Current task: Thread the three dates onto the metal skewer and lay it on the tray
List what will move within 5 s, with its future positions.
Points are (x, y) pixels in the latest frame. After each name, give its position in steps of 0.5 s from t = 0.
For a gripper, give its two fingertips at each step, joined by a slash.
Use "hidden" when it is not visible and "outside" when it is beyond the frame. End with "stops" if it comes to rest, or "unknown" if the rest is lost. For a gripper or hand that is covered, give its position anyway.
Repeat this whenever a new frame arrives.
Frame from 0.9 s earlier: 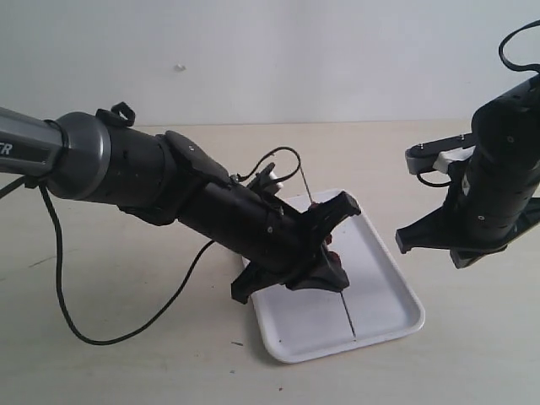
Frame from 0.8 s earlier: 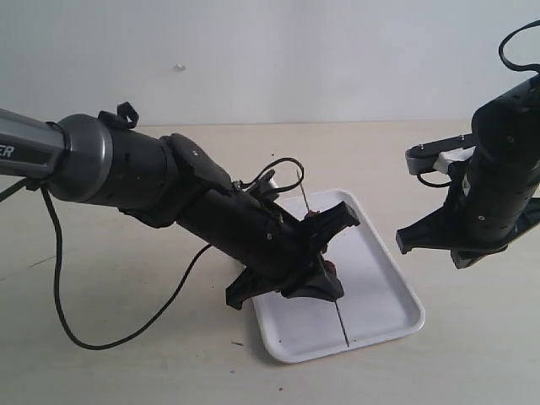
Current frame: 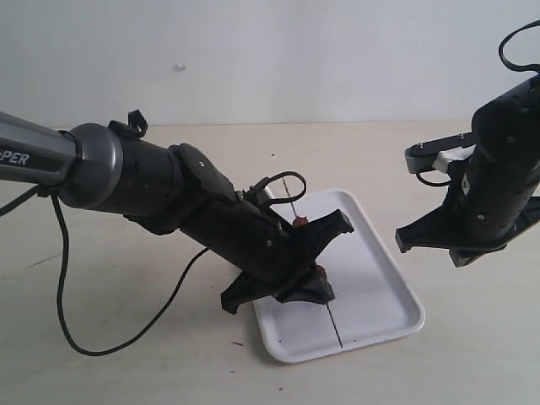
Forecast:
metal skewer with three dates: (312, 259) (321, 259) (330, 259) (328, 272) (327, 279) stops
robot's left gripper: (329, 297)/(336, 293) (317, 307)/(348, 286) (323, 311)/(354, 290) (309, 316)/(358, 282) (280, 224)/(283, 223) (111, 80)/(112, 80) outside stops
robot's right gripper: (455, 262)/(455, 262) (455, 261)/(455, 261) (457, 263)/(457, 263) (460, 267)/(460, 267) (458, 257)/(458, 257) (520, 246)/(521, 246) outside outside outside outside outside

